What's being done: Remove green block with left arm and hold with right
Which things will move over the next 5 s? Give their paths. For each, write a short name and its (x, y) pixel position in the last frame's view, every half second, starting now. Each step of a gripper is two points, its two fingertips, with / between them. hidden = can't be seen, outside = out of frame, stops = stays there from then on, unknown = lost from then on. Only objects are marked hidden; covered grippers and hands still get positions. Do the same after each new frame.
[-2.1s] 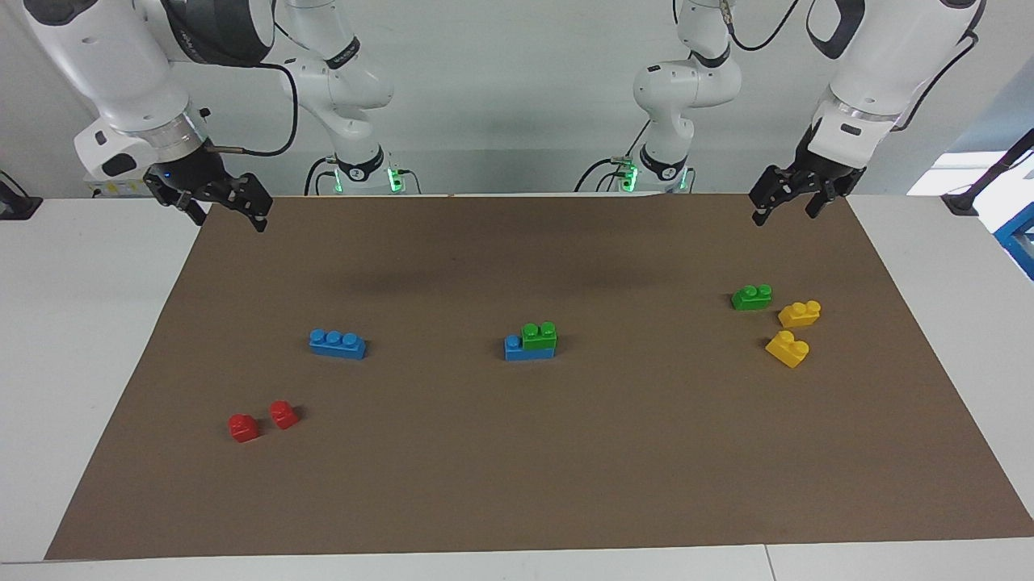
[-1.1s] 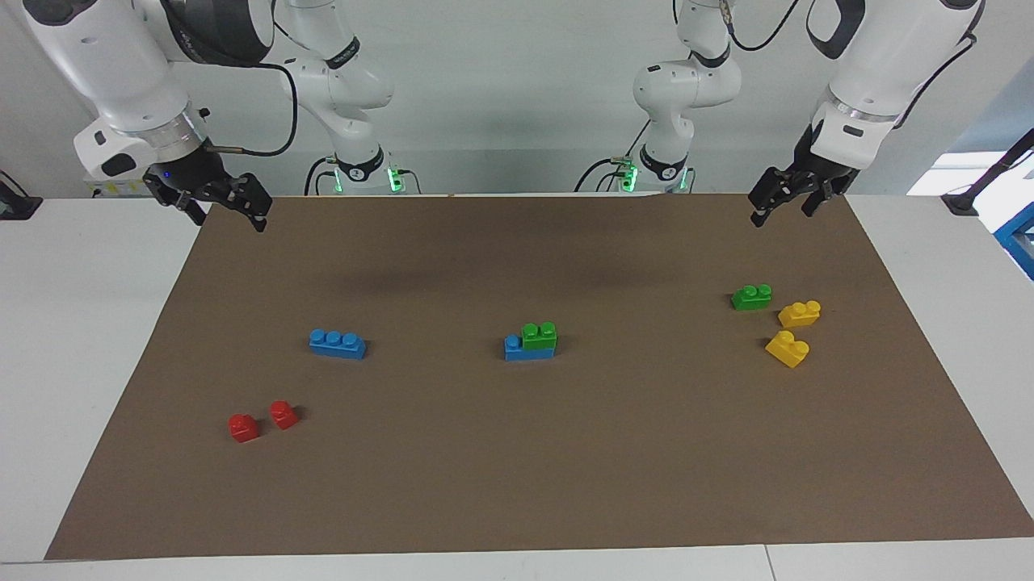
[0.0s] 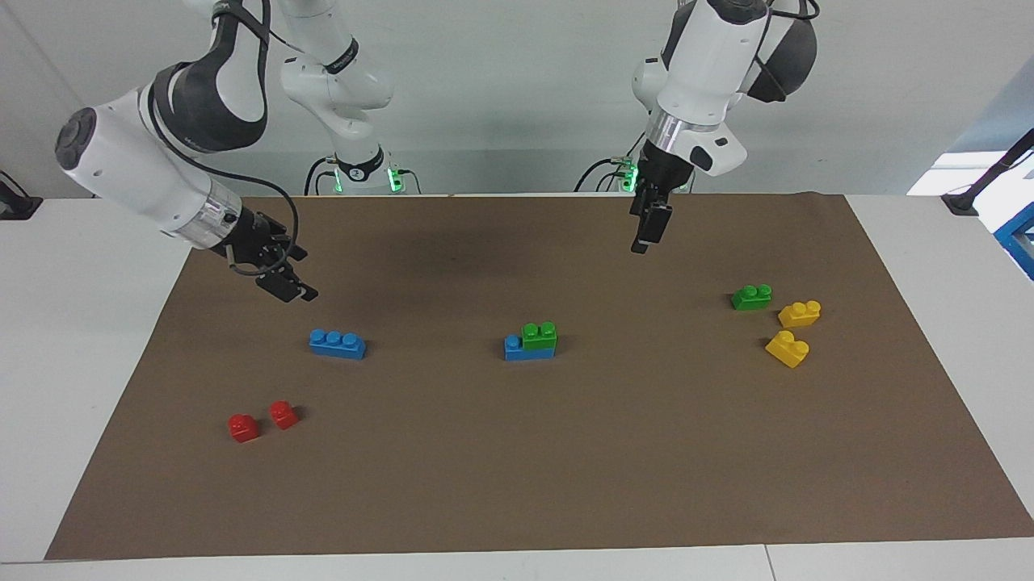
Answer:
robot's left gripper: (640, 251)/(636, 216) (601, 262)/(593, 226) (575, 285)/(565, 248) (559, 303)/(548, 266) (550, 322)/(539, 284) (552, 341)/(540, 303) (554, 347)/(542, 309) (552, 351)/(539, 313) stops
robot's right gripper: (304, 259)/(314, 295) (385, 276)/(385, 319) (438, 294)/(439, 335) (460, 303)/(462, 343) (493, 316)/(494, 354) (504, 321)/(505, 358) (507, 327)/(507, 364) (510, 335)/(510, 372) (519, 337)/(520, 369) (521, 348)/(522, 362) (521, 348)/(521, 362)

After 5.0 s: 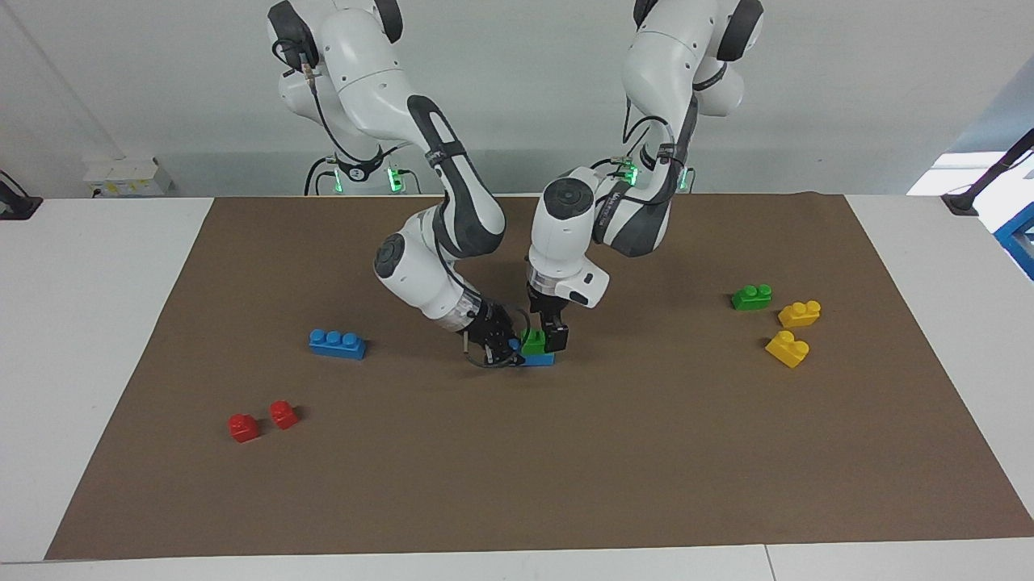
green block: (540, 341) (540, 341) (540, 340) (544, 334) (577, 314) (649, 312) (711, 308) (731, 314) (735, 325) (730, 335) (730, 337)
long blue block: (530, 353) (530, 353) (530, 353) (530, 353) (522, 355) (490, 362) (421, 355) (369, 356) (338, 366) (357, 381) (356, 385)
robot's left gripper: (549, 351)/(535, 315) (546, 351)/(534, 323) (545, 350)/(539, 336) (547, 344)/(541, 331) (589, 317)/(580, 304) (662, 319)/(657, 304) (722, 319)/(723, 304) (742, 325)/(745, 311) (736, 337)/(741, 325) (733, 348)/(739, 336) (725, 353)/(738, 331)
robot's right gripper: (521, 348)/(521, 362) (521, 348)/(521, 362) (520, 348)/(521, 362) (520, 349)/(521, 362) (519, 350)/(520, 363) (495, 357)/(495, 372) (418, 349)/(418, 365) (313, 342)/(312, 358) (330, 364)/(329, 379) (351, 378)/(351, 393) (348, 383)/(348, 398)

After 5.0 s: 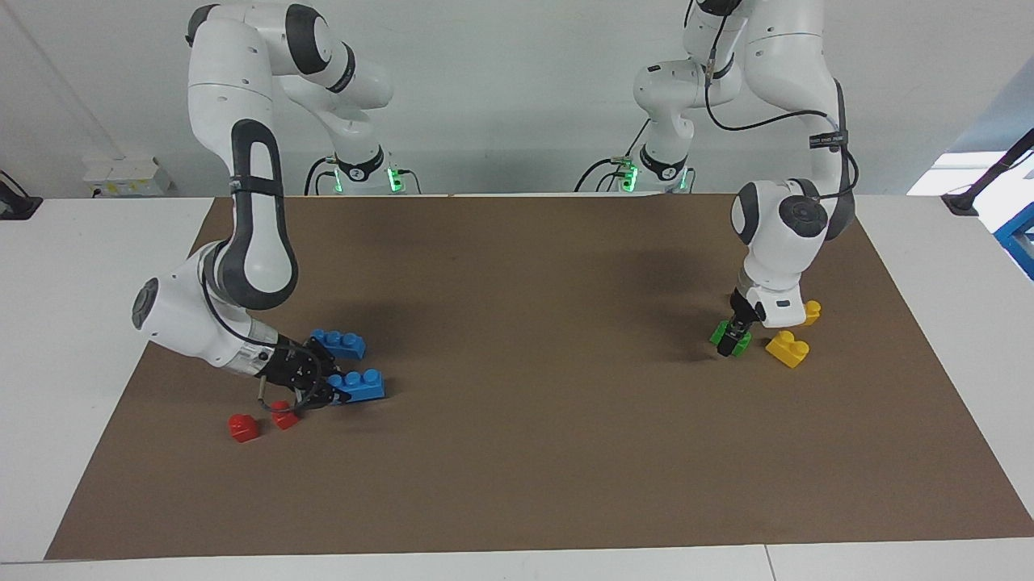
robot's left gripper: (724, 354)/(739, 330) (735, 350)/(755, 321) (760, 309)/(801, 292) (766, 254)/(816, 243) (768, 222)/(821, 218) stops
robot's right gripper: (349, 383)/(348, 398) (351, 384)/(350, 399) (351, 384)/(350, 399) (350, 384)/(350, 399) (351, 370)/(350, 404) (346, 361)/(345, 400) (335, 336)/(334, 376) (319, 296)/(325, 334) (291, 252)/(315, 277) (251, 229)/(296, 238) (227, 232)/(282, 230)

